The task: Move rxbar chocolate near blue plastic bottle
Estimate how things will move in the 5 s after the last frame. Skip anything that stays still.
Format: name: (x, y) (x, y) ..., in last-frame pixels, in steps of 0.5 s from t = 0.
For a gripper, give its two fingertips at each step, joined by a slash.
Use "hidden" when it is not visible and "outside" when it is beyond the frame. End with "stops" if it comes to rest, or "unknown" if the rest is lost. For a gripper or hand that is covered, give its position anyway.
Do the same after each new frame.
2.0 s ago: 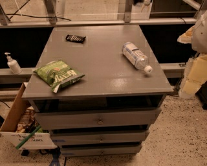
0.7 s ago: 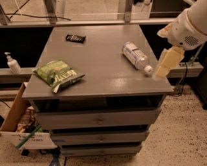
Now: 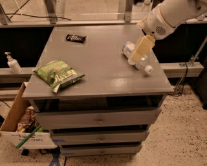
robot gripper: (131, 63)/(134, 56) (112, 60)/(116, 53) (105, 59)/(109, 52) (104, 57)/(108, 49) (96, 51)/(100, 43) (88, 47)/(93, 39) (82, 46)/(88, 38) (77, 47)/(84, 38) (74, 46)/(80, 37) (72, 45)/(78, 36) (71, 45)/(78, 36)

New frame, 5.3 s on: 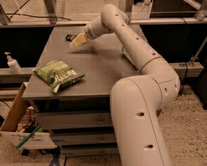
robot gripper: (71, 46)/(77, 36) (69, 46)/(76, 36) (71, 44)/(76, 37) (75, 41)/(78, 37) (78, 41)/(80, 38) (82, 39)/(84, 36) (85, 34)/(86, 31) (84, 33)/(86, 30) (80, 35)/(82, 32) (75, 41)/(79, 36) (71, 47)/(77, 38)

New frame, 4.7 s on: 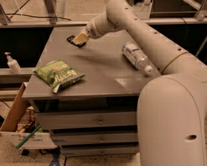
black rxbar chocolate bar: (77, 41) (77, 41) (77, 41) (77, 41) (76, 41) (78, 41) (81, 41) (84, 33) (93, 32) (106, 33) (122, 32)
robot gripper: (74, 42)/(77, 37) (71, 48)/(77, 38) (70, 49)/(77, 39) (70, 49)/(77, 39) (72, 47)/(78, 40) (77, 45)/(80, 41) (81, 43)/(83, 41) (84, 35)/(86, 33) (93, 34)/(95, 32) (105, 35)/(107, 33) (120, 35)/(122, 32)

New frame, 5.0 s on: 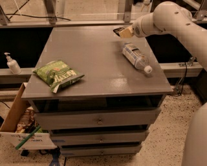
black rxbar chocolate bar: (122, 32) (134, 32) (140, 37) (139, 45) (137, 48) (135, 49) (136, 48) (143, 49) (145, 49) (143, 49) (136, 49)
robot gripper: (120, 35)/(122, 32) (131, 34)/(134, 32) (138, 39)/(140, 36) (137, 47)/(139, 44) (136, 51)/(138, 48) (135, 53)/(138, 50) (136, 52)/(138, 49) (142, 48)/(144, 45) (143, 48)/(145, 45) (142, 47)/(144, 45) (136, 46)/(137, 43)

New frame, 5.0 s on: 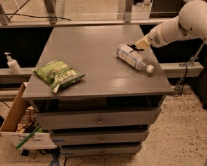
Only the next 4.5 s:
black rxbar chocolate bar: (136, 49) (136, 50) (134, 50) (133, 51) (131, 52) stops
robot gripper: (136, 46)/(137, 43) (134, 47)/(136, 44) (131, 48)/(134, 44) (129, 50)/(133, 44) (126, 52)/(132, 44) (128, 51)/(133, 44) (133, 52)/(136, 47) (136, 55)/(140, 51) (140, 59)/(144, 55) (155, 61)/(158, 57)

